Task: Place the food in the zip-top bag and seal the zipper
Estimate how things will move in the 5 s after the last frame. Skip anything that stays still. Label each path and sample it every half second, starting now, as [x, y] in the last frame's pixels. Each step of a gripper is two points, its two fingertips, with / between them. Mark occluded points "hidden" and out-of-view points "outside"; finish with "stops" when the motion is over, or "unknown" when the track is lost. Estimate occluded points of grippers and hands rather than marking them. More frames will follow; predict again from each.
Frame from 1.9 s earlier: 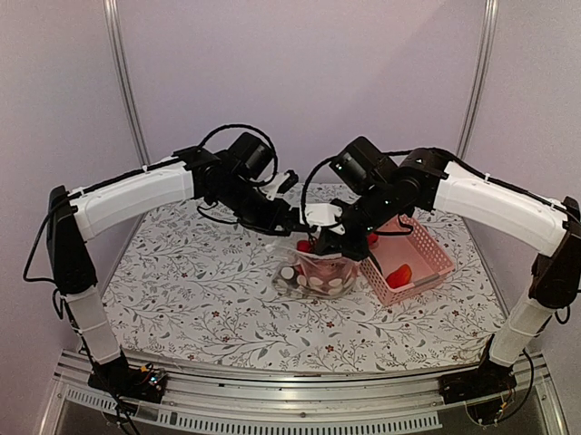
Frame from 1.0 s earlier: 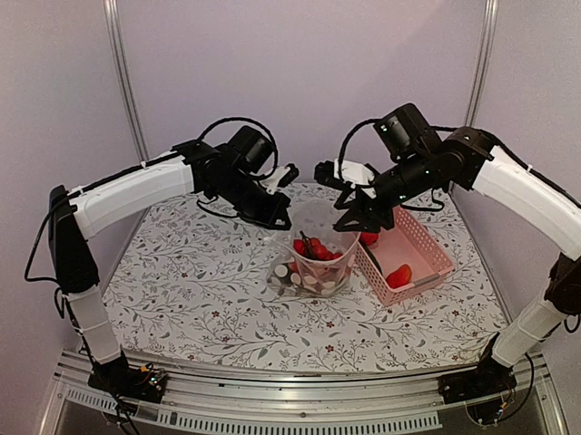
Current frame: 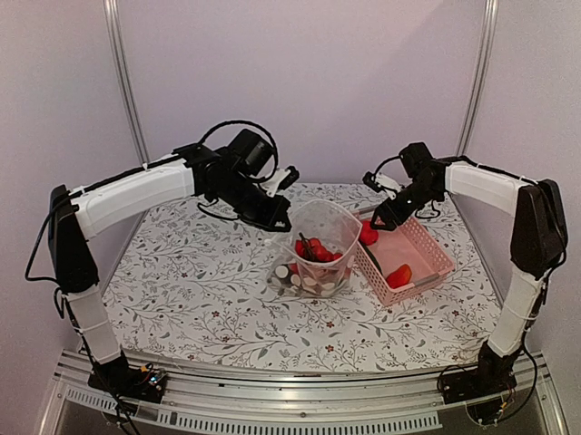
clear polka-dot zip-top bag: [314, 251] [313, 251] [310, 253] [310, 252] [307, 251] [306, 252] [305, 252] [303, 253] stops
bunch of small red fruits: [318, 255] [315, 255] [313, 258] [312, 259] [310, 260] [308, 261] [307, 262] [305, 263] [302, 266] [301, 269] [302, 274]
red apple: [368, 233] [367, 233] [367, 233] [369, 233] [366, 225] [345, 207] [323, 219] [314, 230] [311, 250] [310, 253] [310, 255]
robot's left gripper: [288, 229]/[288, 229] [286, 225]/[286, 225] [285, 225]/[285, 225] [285, 223]/[285, 223] [286, 219]/[286, 219] [290, 216]/[290, 216] [290, 218]/[290, 218] [291, 220]/[291, 220] [290, 221]/[290, 221] [286, 219]/[286, 219] [284, 219]/[284, 219]
robot's right gripper: [372, 226]/[384, 215] [367, 232]/[380, 222] [362, 232]/[377, 223] [366, 234]/[378, 228] [372, 214]/[383, 208] [349, 201]/[352, 185] [323, 230]/[324, 209] [311, 233]/[317, 210] [307, 239]/[312, 212] [295, 295]/[289, 262] [283, 276]/[285, 254]

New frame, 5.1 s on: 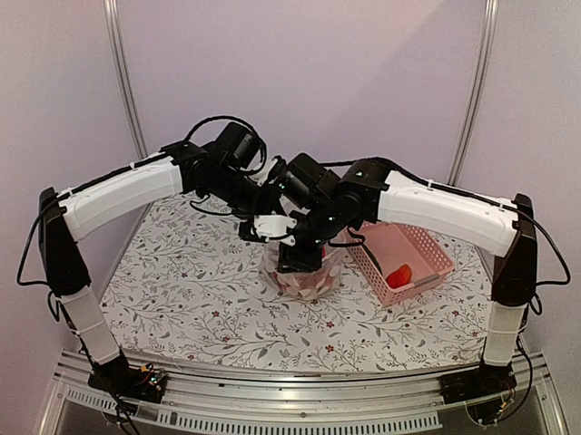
green cucumber: [371, 259] [371, 259] [371, 259] [371, 259] [371, 259] [371, 259] [371, 259] [371, 259] [375, 257] [380, 248] [386, 213]
robot's left gripper: [284, 219]/[284, 219] [271, 221]/[276, 222] [267, 228]/[267, 228] [269, 229]/[269, 229] [272, 226]/[272, 226] [272, 227]/[272, 227] stops
robot's right gripper: [280, 271]/[282, 254] [284, 255]/[284, 255] [293, 259]/[293, 254] [310, 244]/[309, 223] [367, 228]/[373, 210] [388, 232]/[398, 223] [376, 246]/[386, 240] [366, 254]/[376, 248] [368, 257]/[378, 252] [378, 250]/[385, 246] [386, 216]/[394, 210]

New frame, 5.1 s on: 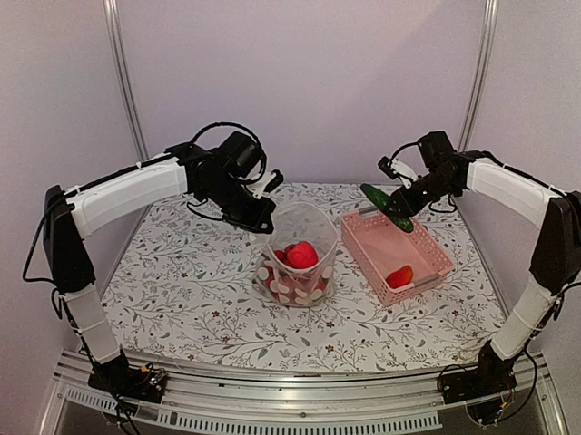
green cucumber: [387, 208] [367, 175] [333, 170] [300, 198] [294, 221] [299, 235] [302, 251] [297, 267] stops
robot's right gripper: [386, 211]/[394, 205] [368, 181]/[374, 173] [329, 178]/[330, 167] [301, 210]/[301, 199] [298, 234]/[298, 224] [303, 241]/[305, 232] [304, 253]/[308, 244] [300, 282]/[303, 262] [301, 255]/[301, 234] [303, 282]/[302, 262] [300, 278]/[300, 273]

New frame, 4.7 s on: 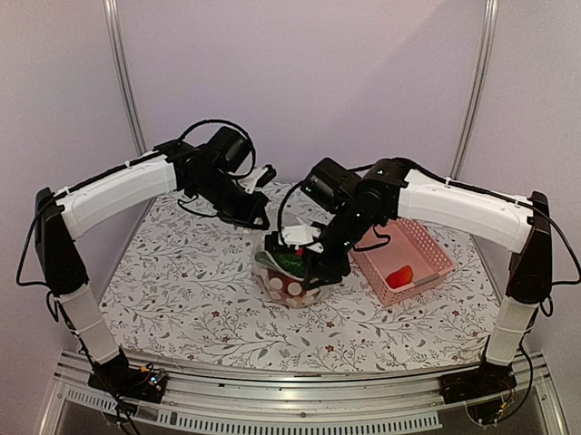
clear polka-dot zip-top bag: [294, 263] [293, 264] [287, 262] [285, 258] stops
bunch of small red fruits: [291, 281] [290, 283] [285, 284] [282, 283] [281, 284] [280, 284] [277, 281] stops
red apple: [293, 257] [290, 257] [288, 252] [288, 248] [288, 249] [288, 249] [286, 248] [284, 248] stops
green cucumber: [294, 266] [293, 266] [291, 262] [291, 260] [290, 264] [288, 265] [283, 265] [279, 264] stops
robot's left gripper: [268, 228]/[268, 228] [264, 231]/[265, 232] [255, 220]/[255, 220] [258, 231]/[258, 231] [250, 218]/[260, 221] [247, 223]/[250, 225] [255, 216]/[255, 216] [255, 217]/[255, 217] [255, 220]/[255, 220] stops
robot's right gripper: [305, 289]/[303, 268] [299, 272]/[299, 272] [303, 252]/[303, 252] [309, 242]/[309, 241] [302, 248]/[302, 247] [301, 251]/[301, 249] [301, 257]/[300, 244] [325, 234]/[325, 210] [382, 233]/[385, 216] [396, 260]/[397, 242] [400, 283]/[399, 263]

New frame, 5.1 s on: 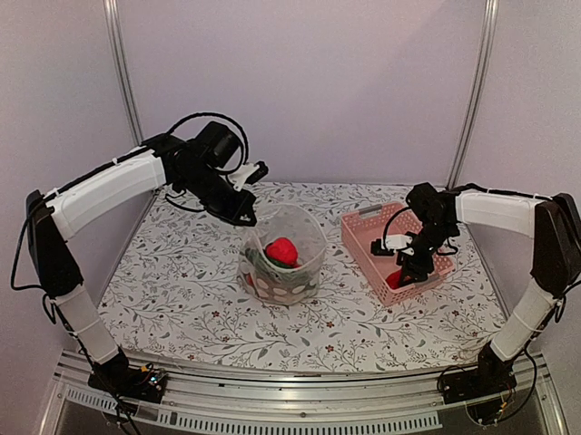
red-orange mango: [399, 279] [409, 284] [409, 282] [411, 280] [397, 246] [358, 216] [324, 216] [298, 223] [292, 240] [293, 267] [294, 272]
robot's right gripper: [400, 284]/[399, 265] [397, 290]/[395, 272] [398, 284]/[399, 266] [406, 285]/[407, 271] [395, 254]/[397, 244] [353, 222]/[354, 208] [320, 222]/[318, 207] [291, 228]/[290, 216] [284, 244]/[286, 233] [285, 259]/[290, 236] [292, 212]/[301, 177]

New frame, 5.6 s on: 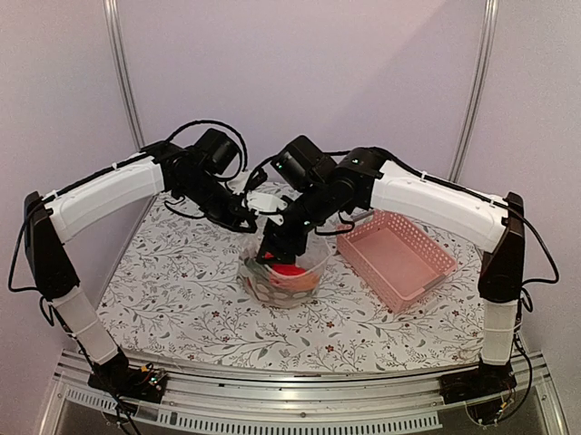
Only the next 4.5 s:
clear polka-dot zip-top bag: [283, 261] [283, 262] [283, 263] [285, 268] [288, 276] [280, 272] [281, 271] [280, 268] stops
red apple: [280, 257] [281, 258] [281, 258] [285, 262] [292, 275] [278, 258] [278, 256] [277, 252] stops
red-orange mango: [294, 275] [294, 275] [293, 275] [296, 276] [304, 279] [303, 261] [303, 261] [301, 257] stops
robot's left gripper: [254, 230]/[255, 230] [252, 229]/[252, 229] [247, 228]/[248, 228] [226, 220]/[236, 222] [207, 222]/[217, 229] [232, 237]/[239, 247] [236, 243]/[241, 250] [243, 243]/[245, 246] stops
robot's right gripper: [259, 262]/[266, 236] [253, 266]/[260, 247] [247, 255]/[252, 243] [249, 246]/[250, 246] [264, 254]/[264, 253] [265, 245]/[265, 245] [267, 242]/[267, 242] [266, 237]/[266, 236] [264, 233]/[264, 232] [263, 233]/[263, 233]

